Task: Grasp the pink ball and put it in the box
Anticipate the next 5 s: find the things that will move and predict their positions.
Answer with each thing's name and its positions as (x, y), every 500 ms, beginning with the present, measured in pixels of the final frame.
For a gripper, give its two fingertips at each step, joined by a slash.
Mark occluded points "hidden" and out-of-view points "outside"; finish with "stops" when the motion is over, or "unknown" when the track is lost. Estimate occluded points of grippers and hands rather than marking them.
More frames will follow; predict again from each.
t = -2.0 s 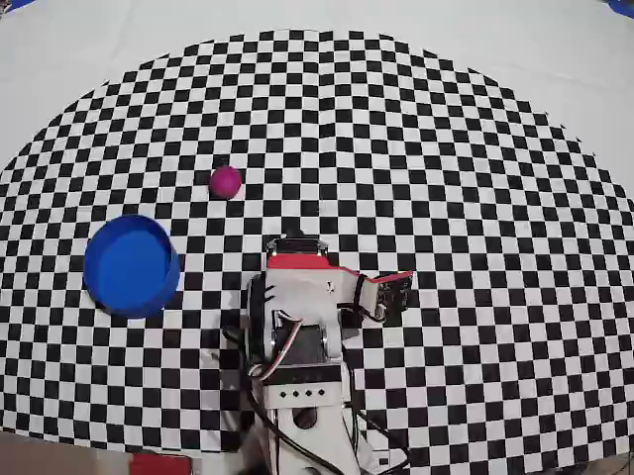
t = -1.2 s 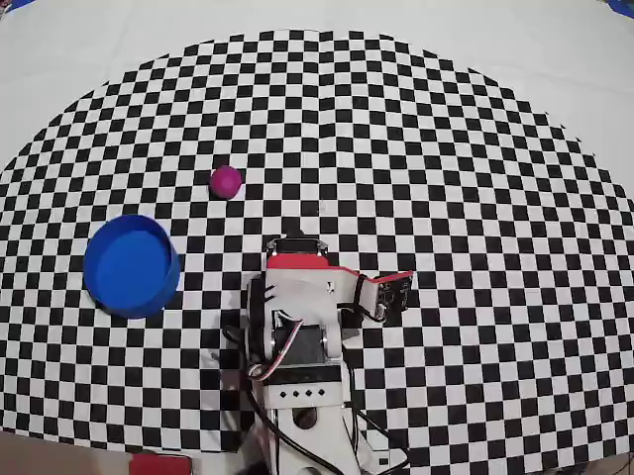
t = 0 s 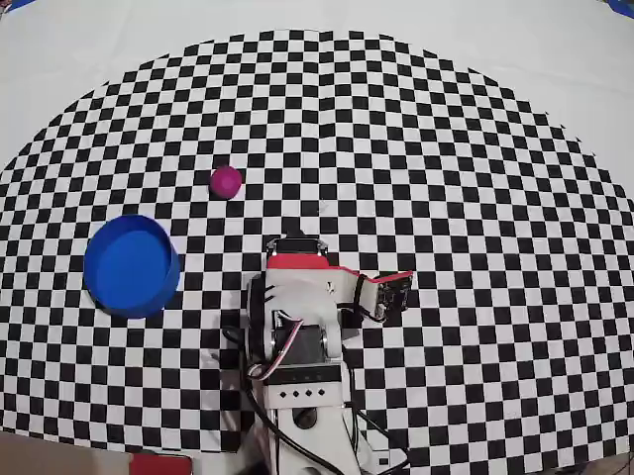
gripper: (300, 210)/(300, 209) (300, 210)/(300, 209) (300, 210)/(300, 209) (300, 210)/(300, 209) (300, 210)/(300, 209) (301, 205)/(301, 204) (303, 152)/(303, 152) (307, 144)/(300, 139) (310, 141)/(280, 136) (311, 127)/(277, 128) (311, 123)/(273, 125)

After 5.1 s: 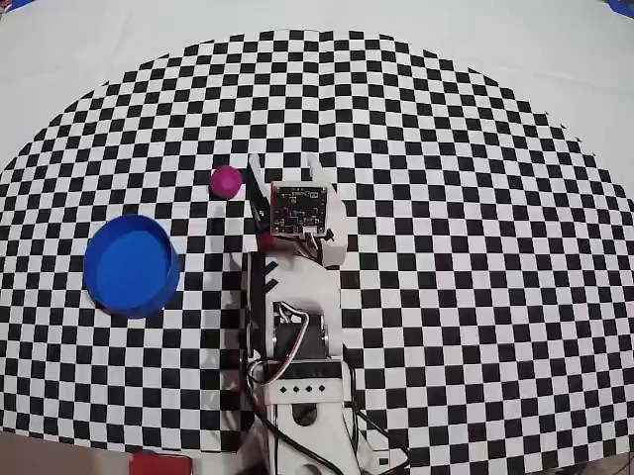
gripper: (310, 122)/(273, 124) (304, 119)/(267, 122) (274, 121)/(237, 127) (254, 124)/(217, 133) (245, 126)/(209, 136) (247, 127)/(210, 136) (241, 129)/(206, 139) (240, 138)/(206, 147) (240, 140)/(203, 150) (240, 141)/(204, 152) (239, 135)/(202, 146)

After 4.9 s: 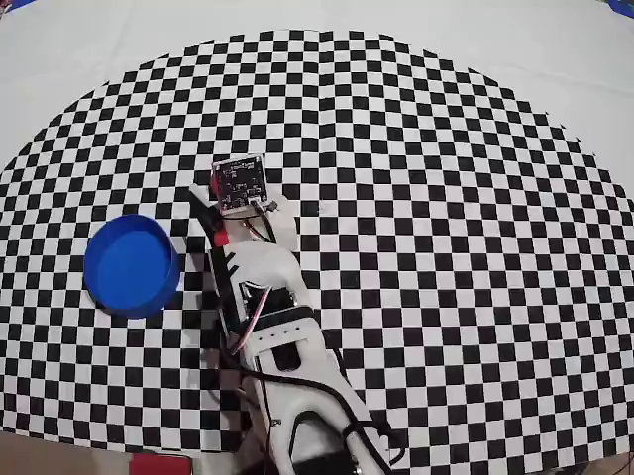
gripper: (240, 139)/(203, 149) (239, 134)/(203, 144) (246, 130)/(211, 139) (249, 138)/(215, 147) (248, 134)/(214, 142) (248, 135)/(214, 144) (247, 132)/(213, 141) stops

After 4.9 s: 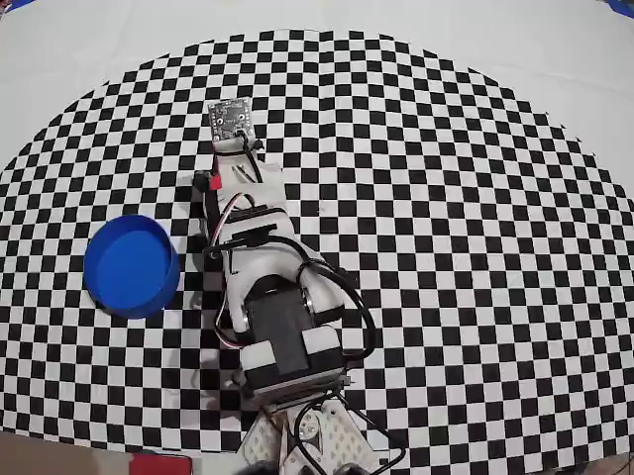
gripper: (242, 130)/(210, 138) (243, 135)/(211, 144) (242, 129)/(210, 137) (243, 134)/(211, 142) (242, 131)/(210, 139) (243, 134)/(211, 142) (243, 134)/(211, 143) (243, 136)/(212, 144) (243, 138)/(212, 146) (243, 139)/(213, 147) (241, 140)/(227, 144)

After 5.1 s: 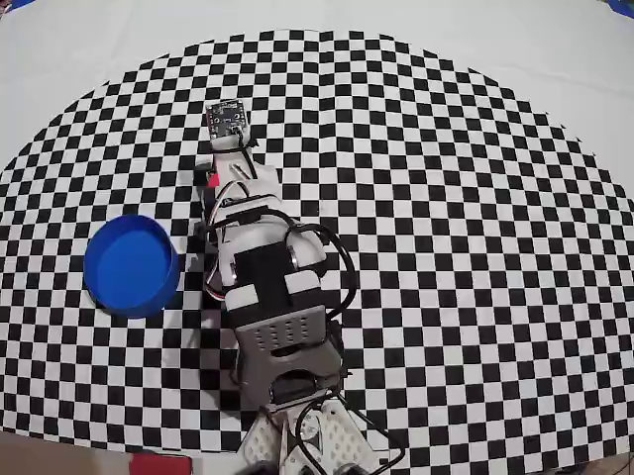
gripper: (241, 140)/(227, 144) (239, 130)/(225, 134) (238, 121)/(223, 125) (238, 118)/(222, 122) (230, 114)/(214, 119) (210, 122)/(194, 128) (180, 134)/(165, 141) (156, 151)/(142, 159) (137, 160)/(123, 169) (120, 172)/(106, 183) (112, 185)/(99, 196)

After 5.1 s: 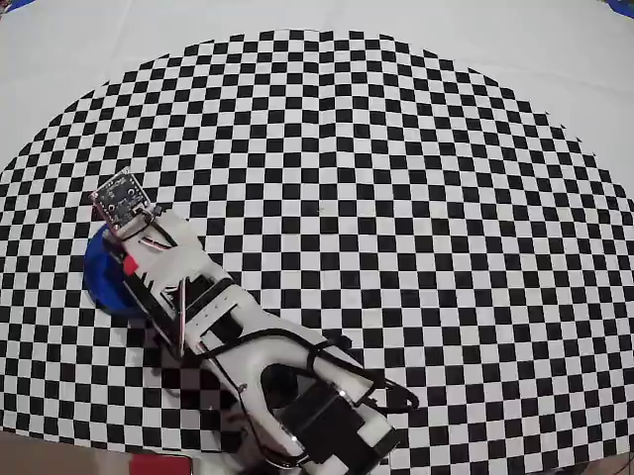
gripper: (108, 189)/(96, 201) (111, 199)/(98, 210) (110, 198)/(97, 210) (112, 202)/(100, 213) (114, 204)/(102, 216) (114, 204)/(96, 220) (112, 194)/(82, 222) (134, 155)/(93, 169) (260, 118)/(244, 107) (308, 165)/(308, 165) (306, 194)/(306, 194)

